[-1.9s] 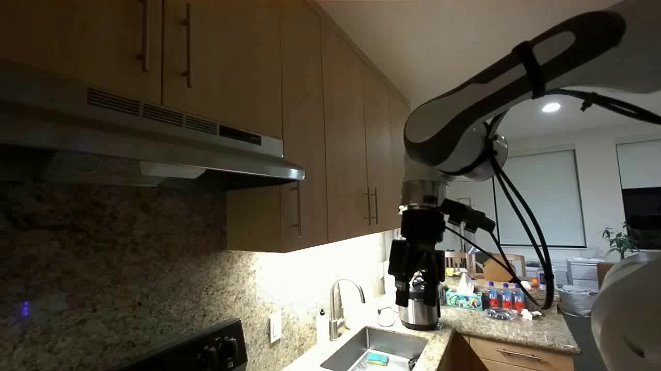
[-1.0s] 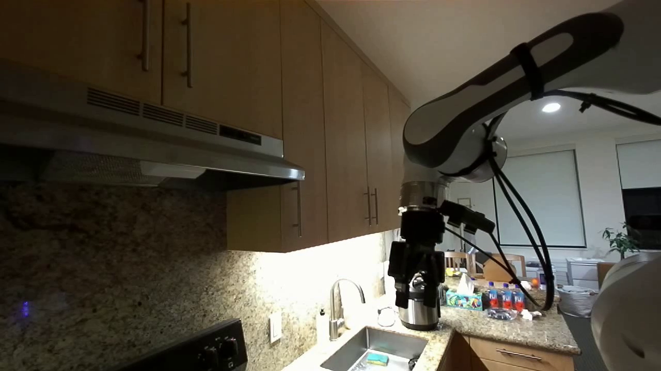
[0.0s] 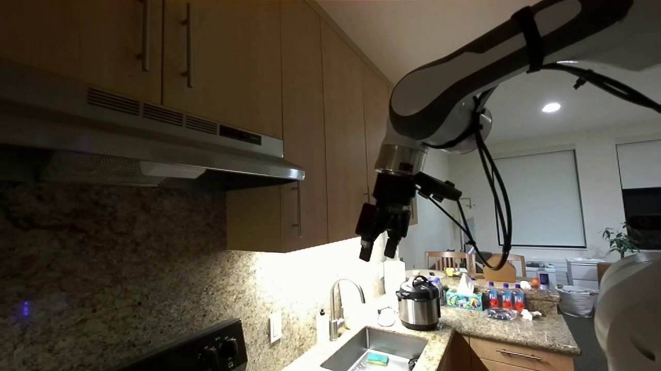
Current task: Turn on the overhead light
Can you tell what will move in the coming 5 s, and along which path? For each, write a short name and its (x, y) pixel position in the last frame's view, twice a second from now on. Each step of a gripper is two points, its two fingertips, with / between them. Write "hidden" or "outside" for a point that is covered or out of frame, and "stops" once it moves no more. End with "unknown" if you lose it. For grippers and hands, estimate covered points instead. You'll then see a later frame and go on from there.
gripper: (388, 257)/(364, 260) (364, 224)/(341, 227) (357, 214)/(334, 216) (327, 174)/(302, 174) (303, 141)/(277, 139) (294, 134)/(268, 131) (279, 130)/(252, 126) (251, 130)/(222, 117) (257, 116)/(230, 97) (256, 124)/(232, 103) (256, 133)/(232, 115)

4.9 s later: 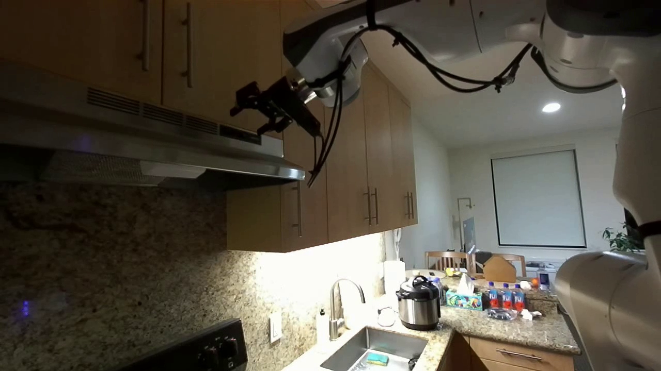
gripper: (257, 132)/(233, 114) (253, 133)/(228, 116) (252, 133)/(227, 116) (247, 129)/(222, 109) (248, 133)/(224, 113) (246, 136)/(222, 116) (244, 136)/(221, 116) (244, 137)/(221, 117) (241, 137)/(218, 118) (234, 132)/(211, 112) (233, 131)/(210, 111)

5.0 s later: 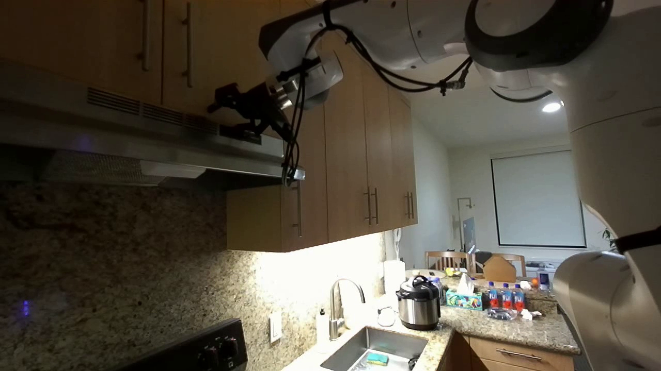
gripper: (233, 131)/(210, 111) (238, 126)/(215, 106) (245, 129)/(222, 111) (247, 135)/(224, 117) (246, 136)/(223, 118) (240, 141)/(217, 123) (239, 141)/(216, 123) (237, 139)/(213, 122) (236, 134)/(210, 119) (248, 125)/(221, 113) (270, 126)/(242, 114)

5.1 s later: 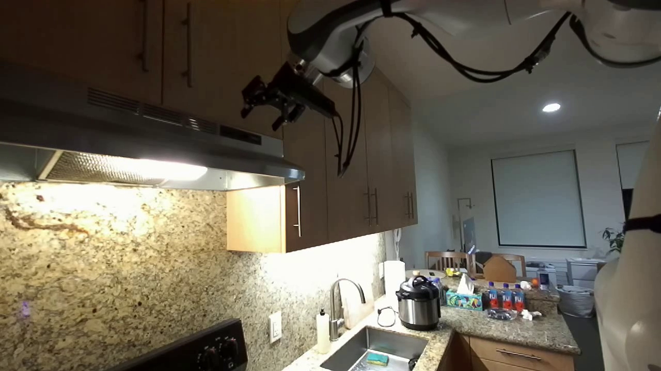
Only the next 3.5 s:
gripper: (273, 129)/(245, 116) (288, 142)/(259, 130) (289, 154)/(259, 142) (297, 184)/(266, 174) (307, 223)/(272, 215) (330, 261)/(295, 256) (364, 278)/(328, 278) (389, 279)/(354, 282)

